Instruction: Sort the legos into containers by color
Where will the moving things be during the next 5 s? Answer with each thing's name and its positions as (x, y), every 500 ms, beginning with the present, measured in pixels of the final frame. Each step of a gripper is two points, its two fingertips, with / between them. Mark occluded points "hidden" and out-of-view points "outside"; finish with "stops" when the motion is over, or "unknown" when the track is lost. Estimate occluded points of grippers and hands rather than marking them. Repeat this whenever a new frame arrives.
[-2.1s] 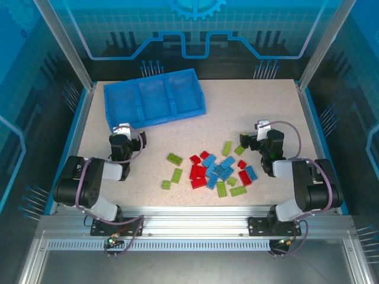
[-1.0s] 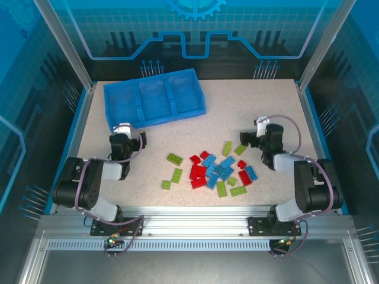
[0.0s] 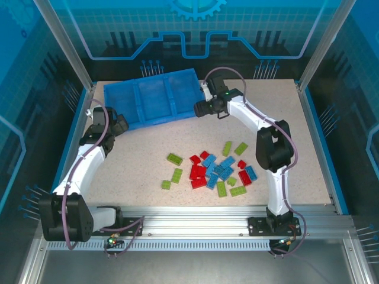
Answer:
blue three-compartment tray: (155, 99) (156, 100) (157, 101) (173, 108) (177, 110) stops
long green brick: (174, 159) (174, 159) (174, 159) (174, 159) (174, 159) (174, 159) (174, 160) (164, 147) (154, 134) (147, 118) (153, 114)
robot's left gripper: (99, 131)/(119, 121) (97, 133)/(117, 123) (100, 137)/(120, 126) (139, 155)/(158, 145) (155, 167)/(172, 154) (165, 168)/(179, 155) (167, 167)/(177, 158) (168, 165)/(173, 161) (156, 138)/(162, 132) (138, 122)/(146, 117) (135, 125)/(148, 118)
robot's right gripper: (198, 111)/(212, 107) (196, 107)/(206, 104) (204, 108)/(206, 108) (222, 118)/(223, 118) (225, 124)/(228, 124) (221, 119)/(237, 120) (226, 123)/(243, 123) (232, 133)/(251, 132) (234, 143)/(250, 145) (227, 143)/(242, 145) (222, 147)/(233, 149)

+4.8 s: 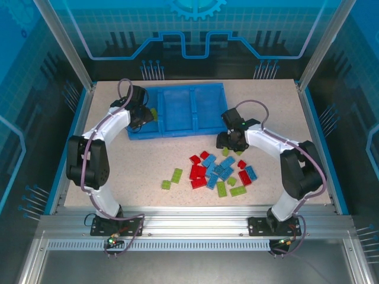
blue three-compartment tray: (177, 111) (177, 111) (177, 111) (177, 111) (177, 111) (177, 111) (178, 111) (181, 113) (187, 116) (190, 118) (190, 118)
long green brick: (153, 114) (153, 114) (153, 114) (153, 114) hidden hidden (154, 111) (157, 113) (163, 117) stops
long green brick: (227, 149) (228, 149) (226, 146) (181, 124) (152, 114) (146, 119) (143, 120) (146, 122) (152, 126) stops
robot's left gripper: (138, 124)/(148, 119) (129, 131)/(145, 122) (127, 140)/(144, 131) (127, 147)/(143, 136) (124, 157)/(141, 145) (129, 167)/(147, 154) (129, 166)/(147, 154) (128, 167)/(146, 155) (129, 168)/(147, 156) (138, 172)/(158, 163) (150, 181)/(169, 177)
robot's right gripper: (221, 145)/(234, 146) (224, 150)/(231, 151) (224, 148)/(227, 148) (184, 121)/(186, 121) (149, 117)/(152, 117) (141, 118)/(153, 120) (181, 111)/(195, 111) (190, 119)/(200, 118) (203, 126)/(207, 126) (204, 128)/(219, 127) (229, 136)/(246, 137)

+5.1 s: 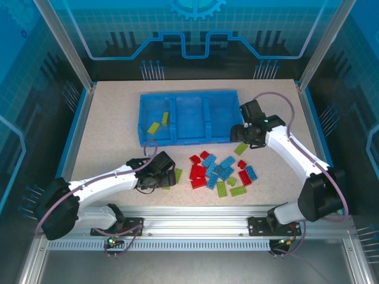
small green brick: (166, 185) hidden hidden (163, 185) (163, 185) (163, 185) (162, 169) (161, 149) (160, 128) (160, 133) (161, 137)
robot's left gripper: (151, 182)/(170, 180) (156, 185)/(171, 185) (159, 184)/(167, 183) (152, 144)/(160, 142) (151, 176)/(167, 174) (157, 182)/(171, 181) (161, 183)/(167, 182) (151, 145)/(157, 143) (155, 124)/(161, 122) (158, 125)/(167, 122) (155, 126)/(167, 122)
robot's right gripper: (235, 136)/(251, 139) (248, 142)/(264, 146) (250, 152)/(265, 156) (235, 163)/(250, 165) (238, 161)/(253, 163) (239, 161)/(253, 163) (240, 158)/(254, 160) (238, 161)/(249, 160) (237, 160)/(245, 158) (238, 163)/(244, 161) (236, 165)/(243, 162)

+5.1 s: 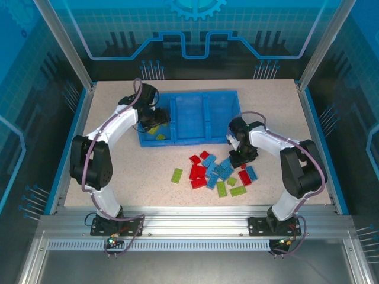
small red brick: (243, 164) (242, 165) (243, 164) hidden (227, 133) (233, 133) stops
long green brick: (176, 176) (176, 176) (176, 176) (176, 176) (176, 176) (176, 176) (176, 176) (170, 158) (161, 136) (156, 120) (161, 128)
robot's left gripper: (155, 126)/(167, 121) (154, 127)/(166, 123) (152, 128)/(164, 123) (147, 143)/(164, 137) (157, 159)/(175, 156) (165, 167)/(183, 166) (167, 175)/(182, 176) (170, 174)/(176, 175) (158, 128)/(164, 126) (153, 121)/(159, 119) (154, 122)/(163, 118)
robot's right gripper: (236, 165)/(244, 162) (239, 166)/(245, 162) (241, 164)/(244, 161) (229, 131)/(233, 131) (221, 127)/(232, 128) (225, 131)/(237, 132) (241, 130)/(254, 133) (246, 146)/(259, 150) (238, 168)/(251, 170) (237, 180)/(246, 180) (240, 182)/(252, 183)

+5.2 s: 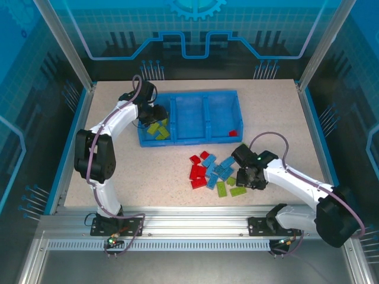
robot's left gripper: (154, 122)/(164, 118) (151, 127)/(168, 119) (148, 129)/(166, 121) (147, 131)/(165, 124) (147, 136)/(166, 129) (157, 153)/(177, 149) (173, 167)/(194, 167) (205, 179)/(226, 185) (224, 182)/(238, 196) (227, 186)/(239, 200) (228, 188)/(239, 202)
robot's right gripper: (242, 183)/(254, 185) (242, 183)/(253, 184) (241, 183)/(249, 183) (241, 179)/(248, 180) (233, 151)/(239, 152) (225, 124)/(230, 125) (220, 120)/(231, 123) (228, 121)/(242, 124) (250, 125)/(264, 131) (252, 127)/(267, 134) (254, 130)/(269, 137)

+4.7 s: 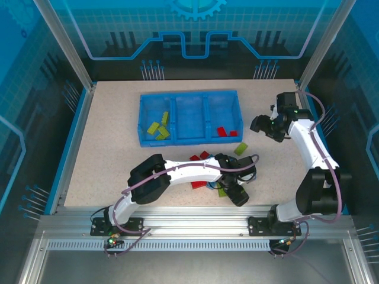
long green brick: hidden hidden hidden hidden (201, 129) hidden (160, 127) (162, 131) hidden (163, 131) (163, 131)
long blue brick: (251, 172) hidden hidden (251, 172) (251, 172) (248, 180) (248, 180) (246, 174) (226, 141) (199, 124) (192, 127)
robot's left gripper: (228, 187)/(240, 202) (229, 188)/(239, 201) (230, 189)/(235, 195) (227, 185)/(233, 190) (197, 138)/(204, 141) (159, 121)/(166, 120) (156, 128)/(164, 126) (152, 133)/(166, 130) (150, 142)/(169, 139) (159, 157)/(179, 156) (177, 163)/(197, 163)
robot's right gripper: (254, 129)/(268, 135) (255, 131)/(269, 138) (257, 135)/(271, 142) (248, 148)/(262, 153) (239, 164)/(255, 167) (242, 175)/(257, 178) (241, 176)/(254, 178) (246, 176)/(251, 177) (224, 135)/(229, 136) (196, 118)/(201, 119) (190, 115)/(198, 117)

